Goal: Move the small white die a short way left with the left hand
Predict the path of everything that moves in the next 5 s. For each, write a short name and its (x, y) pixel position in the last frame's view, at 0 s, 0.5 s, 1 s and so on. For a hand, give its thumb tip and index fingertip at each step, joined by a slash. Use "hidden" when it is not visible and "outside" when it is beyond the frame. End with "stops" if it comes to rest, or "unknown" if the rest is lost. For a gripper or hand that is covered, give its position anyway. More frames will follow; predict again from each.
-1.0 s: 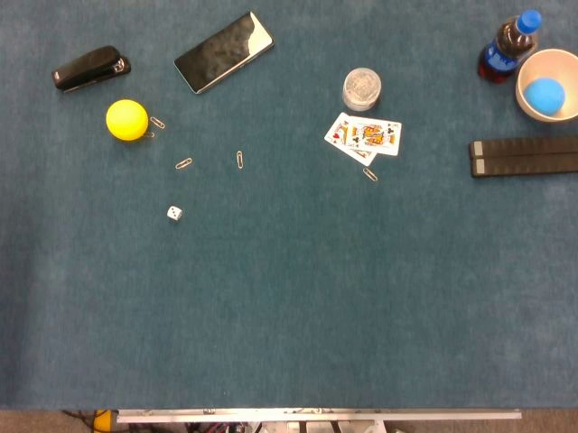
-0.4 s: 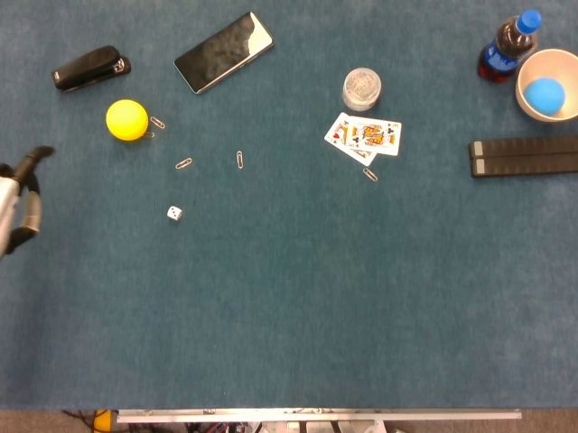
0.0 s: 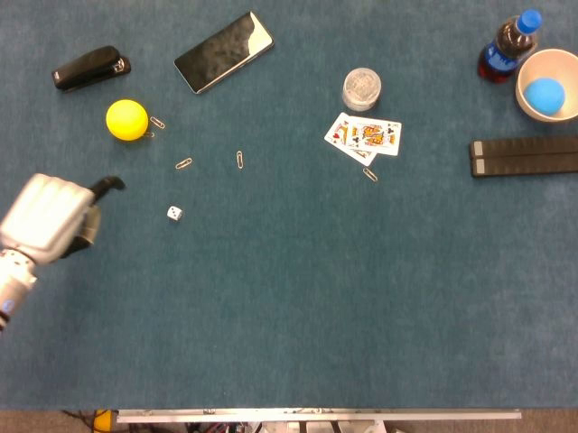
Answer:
small white die: (174, 213) (174, 213) (174, 213) (174, 213) (168, 213) (159, 212) (156, 212) (156, 212) (151, 211) (142, 211) (142, 211)
white five-fingered robot hand: (95, 207)/(122, 187) (132, 226)/(156, 214) (165, 233)/(191, 221) (162, 228)/(186, 216) (153, 225)/(176, 213) (137, 224)/(161, 210) (145, 226)/(168, 213) (147, 226)/(169, 214) (134, 224)/(156, 212) (115, 222)/(138, 209) (101, 201)/(126, 174)

